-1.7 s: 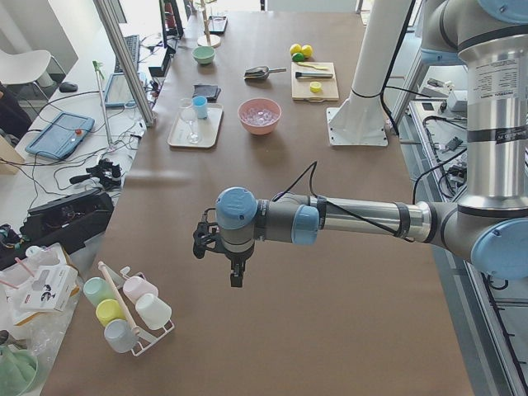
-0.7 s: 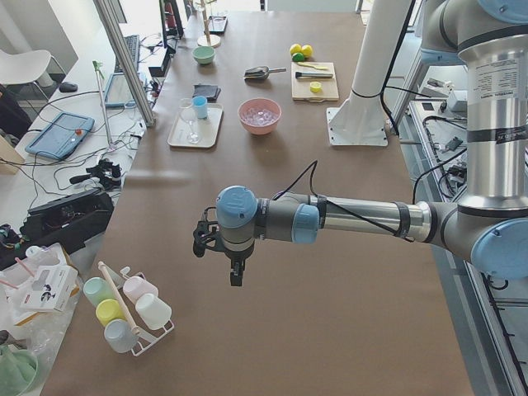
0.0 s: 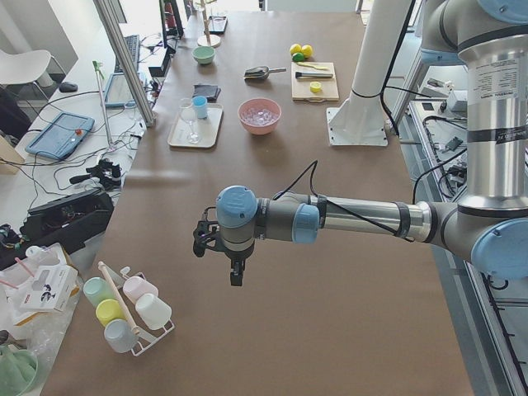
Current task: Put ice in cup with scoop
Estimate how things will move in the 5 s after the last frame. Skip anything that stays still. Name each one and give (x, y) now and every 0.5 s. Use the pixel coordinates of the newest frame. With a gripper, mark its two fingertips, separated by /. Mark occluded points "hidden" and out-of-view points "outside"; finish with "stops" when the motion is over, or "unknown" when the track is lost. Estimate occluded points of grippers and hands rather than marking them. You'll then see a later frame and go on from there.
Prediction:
robot's left gripper: (239, 279)/(242, 249) (239, 279)/(242, 249) (239, 280)/(242, 250) (236, 277)/(240, 248) (224, 237)/(234, 212) (226, 194)/(241, 176) (239, 173)/(256, 160) (247, 166)/(265, 155) (251, 153)/(270, 147) (255, 146)/(274, 140) (257, 153)/(275, 146)
robot's right gripper: (260, 9)/(259, 3) (261, 21)/(261, 15) (264, 38)/(265, 31) (271, 56)/(271, 47) (277, 70)/(277, 60) (280, 74)/(279, 65) (280, 75)/(280, 68) (280, 75)/(279, 69) stops

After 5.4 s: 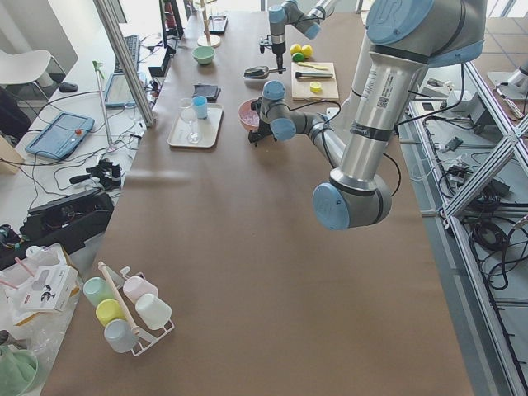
metal scoop: (260, 73) (251, 63) (244, 54) (243, 54) (243, 53) (245, 47) (246, 47) (247, 53) (252, 60) (259, 66) (265, 72)
robot's left gripper: (255, 145)/(273, 141) (256, 135)/(274, 133) (256, 133)/(274, 131) (253, 131)/(272, 134) stops
robot's right gripper: (279, 74)/(279, 72) (274, 68)/(273, 66) (264, 54)/(263, 52) (262, 51)/(261, 49) (263, 48)/(261, 46) (263, 32)/(261, 30) (260, 32)/(257, 30) (260, 37)/(257, 35) (268, 42)/(264, 41) (276, 45)/(273, 43) (278, 48)/(274, 46)

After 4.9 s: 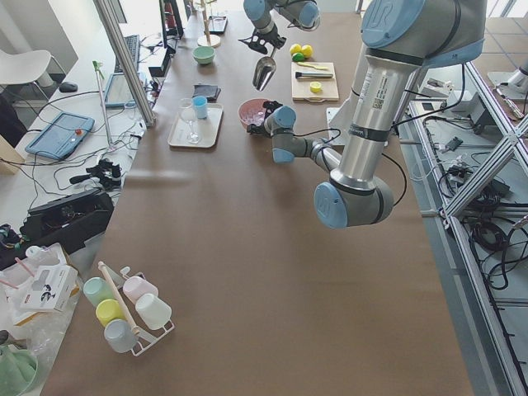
metal scoop: (265, 71) (267, 77) (269, 82) (270, 87) (269, 91) (269, 93) (269, 95) (268, 97) (267, 99) stops
robot's right gripper: (278, 47)/(274, 46) (276, 49)/(272, 47) (279, 54)/(275, 52) (281, 58)/(277, 57) (278, 63)/(274, 62) (278, 64)/(274, 63) (278, 66)/(274, 65) (277, 69)/(273, 67) (276, 72)/(272, 71) (275, 75)/(271, 74) (275, 77)/(271, 76)

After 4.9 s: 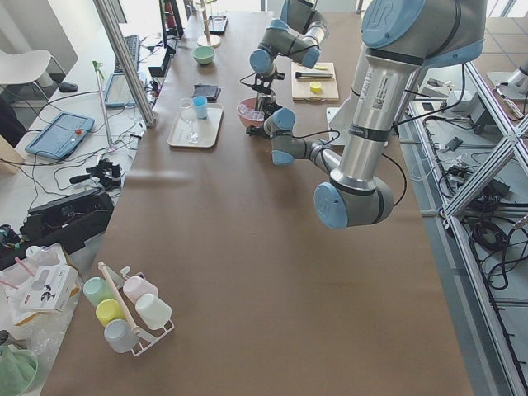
robot's right gripper: (275, 77)/(271, 76) (274, 79)/(270, 78) (274, 78)/(270, 77) (274, 77)/(270, 76) (273, 82)/(269, 81) (272, 85)/(268, 84) (270, 87)/(266, 86) stops

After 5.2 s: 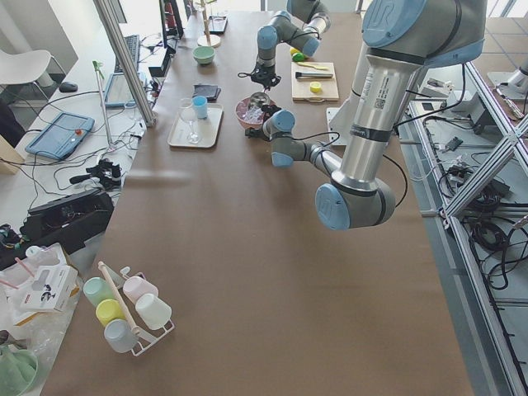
metal scoop: (258, 103) (255, 99) (249, 96) (244, 93) (242, 91) (238, 87) (232, 83) (223, 81) (213, 78) stops
clear ice cubes: (254, 111) (251, 108) (245, 103) (239, 99) (236, 97) (232, 92) (225, 88) (216, 86) (207, 84) stops
robot's left gripper: (249, 136)/(267, 140) (249, 136)/(267, 139) (248, 133)/(266, 137) (248, 131)/(266, 135) (248, 130)/(266, 134) (247, 129)/(265, 132) (243, 128)/(262, 131) (243, 127)/(262, 130) (243, 127)/(262, 131) (242, 130)/(261, 134) (242, 133)/(262, 136)
robot's right gripper: (267, 89)/(264, 88) (266, 86)/(263, 85) (262, 85)/(259, 83) (258, 86)/(255, 84) (257, 86)/(254, 84) (256, 82)/(253, 81) (249, 76)/(247, 75) (234, 72)/(232, 70) (230, 67)/(228, 66) (232, 60)/(230, 58) (232, 59)/(230, 57)

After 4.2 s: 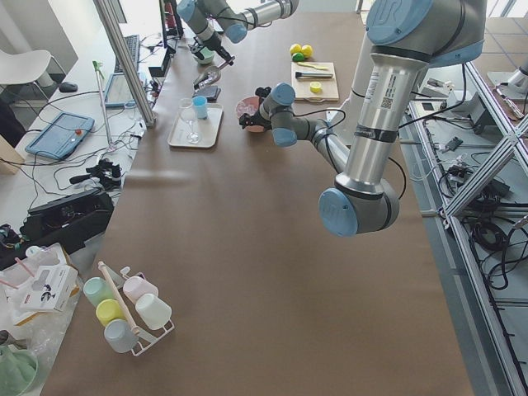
metal scoop: (209, 77) (212, 77) (215, 78) (218, 78) (215, 76) (214, 74) (216, 70) (231, 61) (245, 53) (255, 49) (256, 58)
clear ice cubes: (202, 83) (205, 84) (208, 86) (210, 89) (201, 111) (201, 115) stops
robot's left gripper: (243, 128)/(262, 131) (242, 132)/(261, 135) (243, 133)/(262, 137) (241, 140)/(261, 143) (239, 144)/(259, 147) (239, 146)/(259, 148) (239, 149)/(259, 151) (237, 161)/(258, 162) (232, 185)/(254, 181) (229, 215)/(249, 203) (235, 248)/(251, 227)
robot's right gripper: (231, 64)/(229, 62) (231, 59)/(229, 57) (236, 59)/(234, 58) (239, 59)/(237, 57) (237, 57)/(234, 55) (233, 56)/(231, 54) (237, 56)/(235, 54) (250, 51)/(247, 50) (269, 44)/(267, 42) (277, 44)/(276, 42) (274, 56)/(275, 54)

